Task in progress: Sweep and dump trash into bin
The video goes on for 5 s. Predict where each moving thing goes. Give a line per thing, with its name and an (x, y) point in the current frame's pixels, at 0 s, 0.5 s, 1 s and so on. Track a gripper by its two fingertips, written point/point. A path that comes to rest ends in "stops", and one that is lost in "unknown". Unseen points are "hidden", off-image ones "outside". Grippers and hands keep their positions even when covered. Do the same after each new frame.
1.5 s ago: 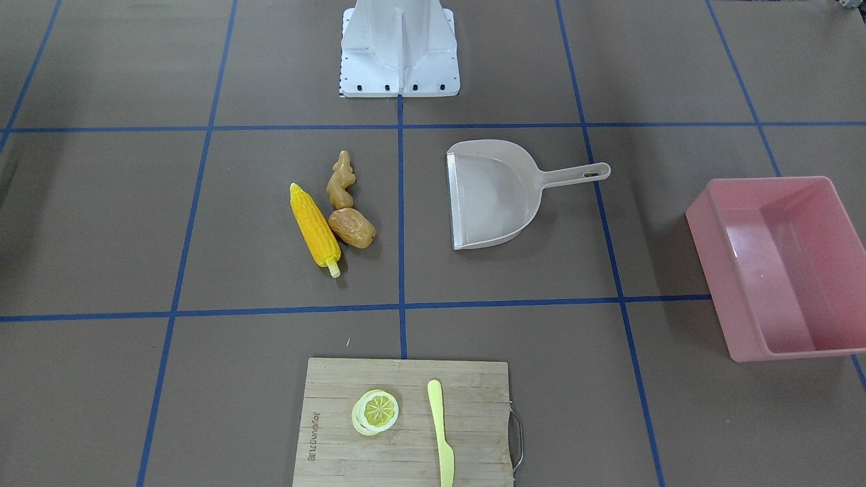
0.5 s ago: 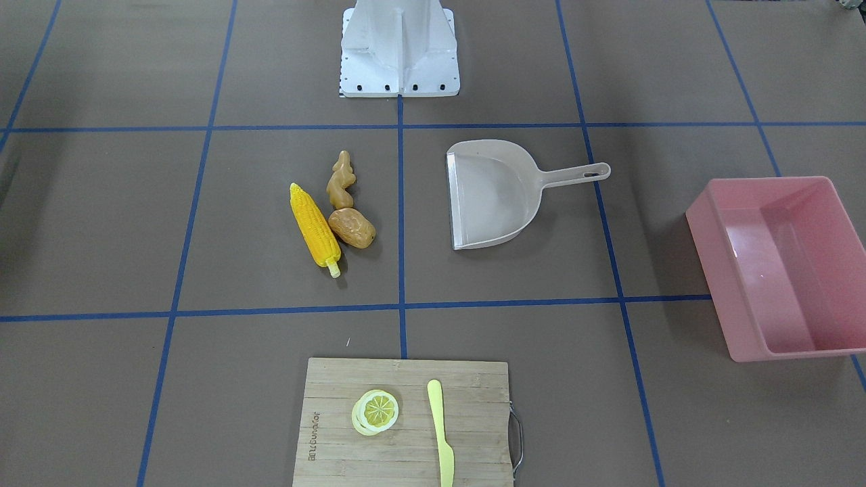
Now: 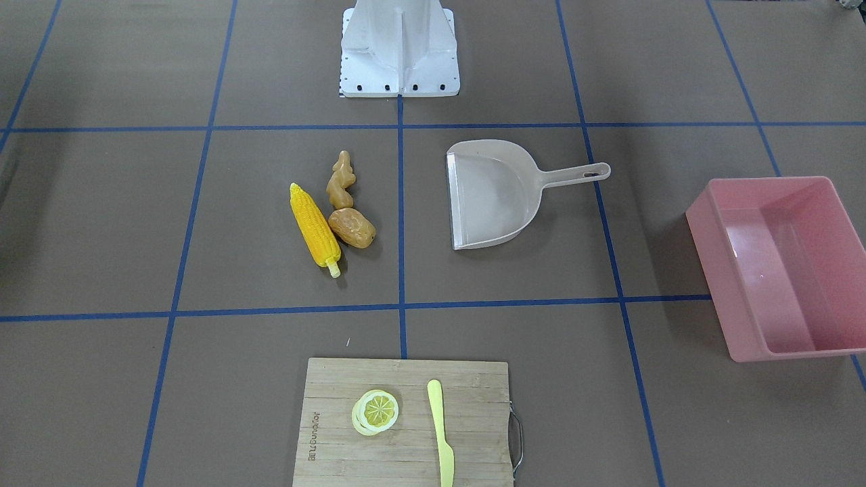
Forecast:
beige brush with black bristles: hidden hidden hidden hidden hidden hidden hidden hidden hidden (73, 235) (94, 224)
robot's left gripper: outside outside outside (859, 156)/(802, 144) (763, 156)/(704, 131) (670, 165)/(626, 131) (626, 193)/(597, 157) (593, 204)/(573, 166) (567, 187)/(552, 149) (582, 186)/(572, 148) (579, 197)/(571, 159)
robot's right gripper: outside outside outside outside outside outside outside outside outside (50, 174)/(35, 176) (129, 174)/(114, 176)

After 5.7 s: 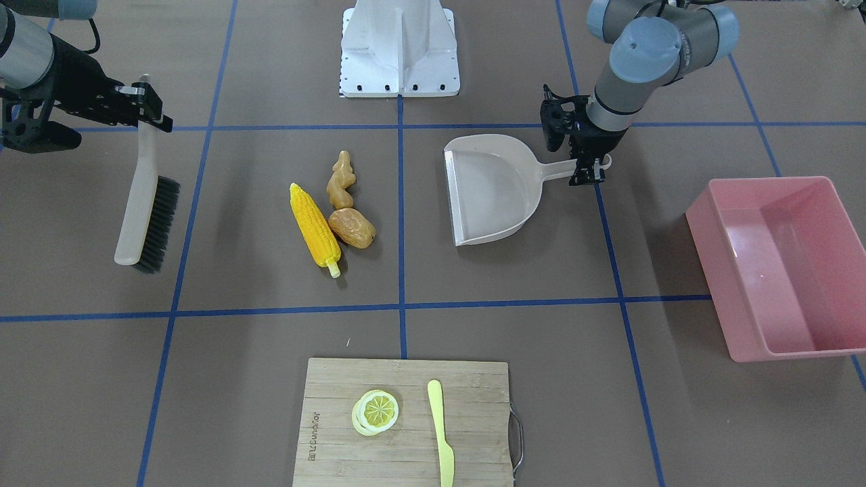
yellow corn cob: (315, 229) (315, 229) (315, 229) (316, 229) (316, 229) (317, 230) (330, 226) (345, 222) (362, 219) (389, 216) (406, 214)
brown potato: (352, 227) (352, 227) (352, 227) (352, 227) (352, 227) (352, 227) (362, 223) (374, 218) (391, 216) (418, 212) (434, 208)
tan ginger root: (341, 181) (341, 181) (341, 181) (341, 181) (341, 181) (341, 181) (348, 175) (357, 168) (363, 166) (365, 172) (364, 175)
beige dustpan: (502, 185) (474, 197) (456, 207) (445, 210) (436, 207) (426, 205) stops
beige brush with black bristles: (146, 196) (171, 190) (175, 189) (193, 188) (231, 185) (268, 182) (291, 186) (311, 192) (335, 190) (361, 187) (369, 185)
robot's left gripper: (568, 180)/(568, 179) (546, 185)/(546, 185) (524, 200)/(524, 200) (509, 199)/(509, 199) (496, 199)/(496, 199) (492, 195)/(492, 195) stops
robot's right gripper: (174, 128)/(160, 130) (201, 119)/(188, 121) (196, 118)/(183, 122) (190, 126)/(179, 131) (248, 122)/(239, 127) (275, 124)/(266, 128) (295, 133)/(286, 138) (312, 140)/(302, 144) (340, 140)/(331, 144) (372, 136)/(362, 140) (386, 134)/(376, 138)

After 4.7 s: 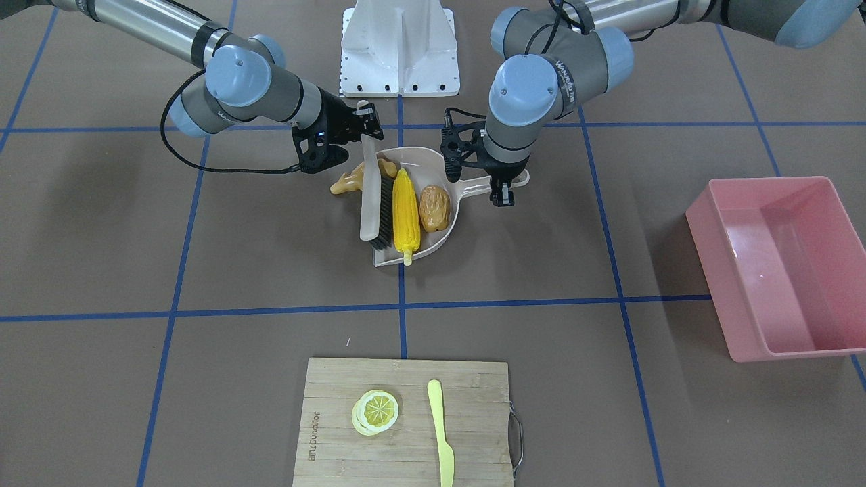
tan ginger root: (364, 176) (364, 175) (364, 174) (365, 174) (365, 173) (365, 173) (364, 172) (369, 176) (379, 184) (389, 191) (394, 191)
beige brush with black bristles: (374, 187) (365, 184) (355, 179) (333, 158) (319, 140) (331, 136) (343, 132) (356, 134) (368, 141) (381, 147) (387, 147)
robot's right gripper: (382, 135)/(372, 139) (386, 132)/(376, 135) (365, 120)/(354, 124) (338, 102)/(327, 102) (355, 85)/(345, 83) (367, 78)/(357, 74) (381, 78)/(371, 75) (392, 89)/(383, 86) (399, 93)/(389, 90) (414, 98)/(403, 96) (418, 97)/(408, 96)

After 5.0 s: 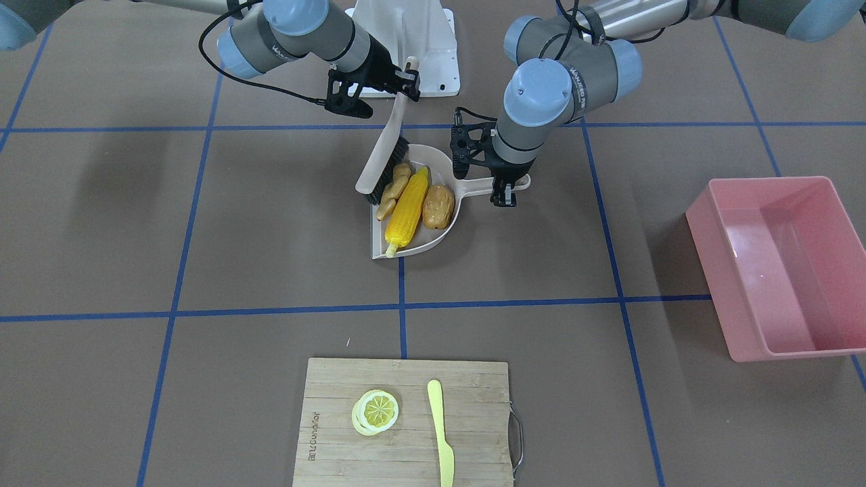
yellow corn cob: (407, 210) (406, 210) (405, 210) (452, 221) (508, 235) (578, 244) (729, 220) (811, 184) (839, 161) (848, 156) (856, 153)
brown potato: (437, 207) (436, 207) (436, 207) (480, 215) (534, 224) (600, 228) (741, 198) (818, 163) (848, 142) (856, 138) (861, 137)
tan ginger root: (394, 191) (393, 189) (392, 188) (429, 199) (472, 212) (529, 222) (673, 212) (758, 185) (803, 168) (818, 167) (830, 168)
beige dustpan: (425, 199) (424, 198) (424, 198) (463, 209) (511, 223) (572, 233) (721, 212) (799, 177) (828, 154) (838, 151) (847, 151)
beige brush with black bristles: (387, 147) (365, 149) (343, 150) (279, 174) (206, 203) (132, 229) (56, 239) (3, 263) hidden hidden hidden
robot's left gripper: (490, 195)/(490, 195) (486, 197)/(486, 197) (488, 198)/(488, 197) (502, 195)/(502, 194) (546, 201)/(546, 200) (637, 200)/(637, 200) (757, 161)/(756, 160) (815, 125)/(814, 125) (845, 107)/(844, 107) (860, 95)/(859, 95) outside
robot's right gripper: (418, 97)/(408, 96) (411, 94)/(401, 92) (386, 95)/(375, 92) (330, 123)/(318, 121) (251, 152)/(238, 153) (162, 165)/(149, 166) (80, 173)/(65, 174) (1, 190)/outside outside outside (7, 187)/outside

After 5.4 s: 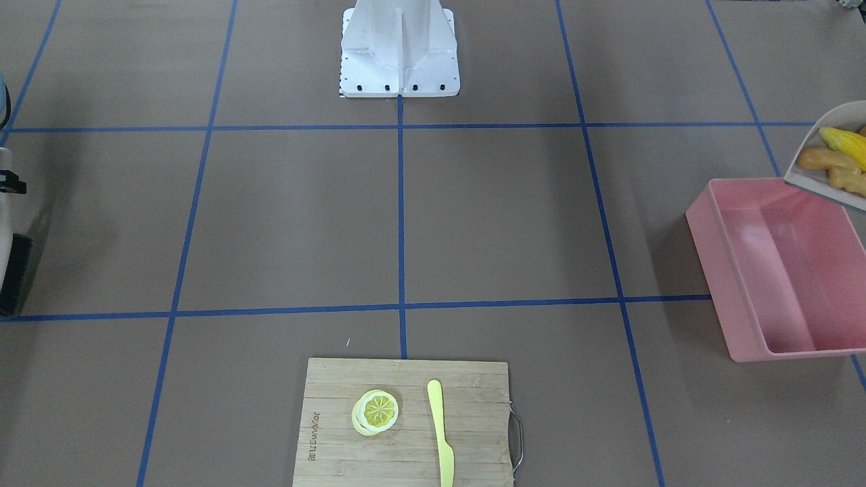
yellow corn cob: (862, 150) (828, 175) (795, 199) (779, 211) (763, 224) stops
brown potato: (865, 135) (852, 154) (838, 175) (817, 212) (795, 250) stops
tan ginger root: (839, 169) (795, 191) (756, 210) (748, 215) (741, 219) stops
beige dustpan: (854, 150) (847, 152) (842, 154) (845, 153) (848, 152) hidden hidden hidden hidden (579, 221) (550, 219)
robot's left gripper: outside outside outside outside outside outside outside outside outside (723, 163)/(723, 163) (611, 179)/(611, 178)
robot's right gripper: (22, 186)/(7, 187) (29, 187)/(15, 188) (32, 188)/(18, 189) (33, 189)/(18, 190) (34, 189)/(19, 190) (35, 189)/(20, 190) (36, 189)/(21, 189) (43, 189)/(12, 190) (42, 195)/outside outside outside

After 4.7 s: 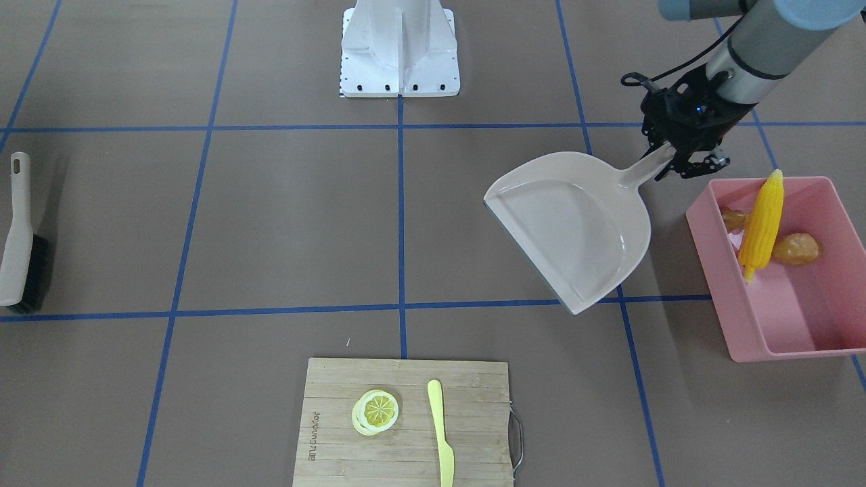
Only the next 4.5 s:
beige dustpan: (579, 221) (526, 217) (477, 214) stops
robot's left gripper: (652, 170)/(651, 169) (582, 186)/(582, 186) (545, 199)/(545, 199) (539, 201)/(539, 200) (547, 217)/(536, 179) (583, 224)/(559, 181) (703, 232)/(647, 198) (841, 215)/(775, 199) outside outside

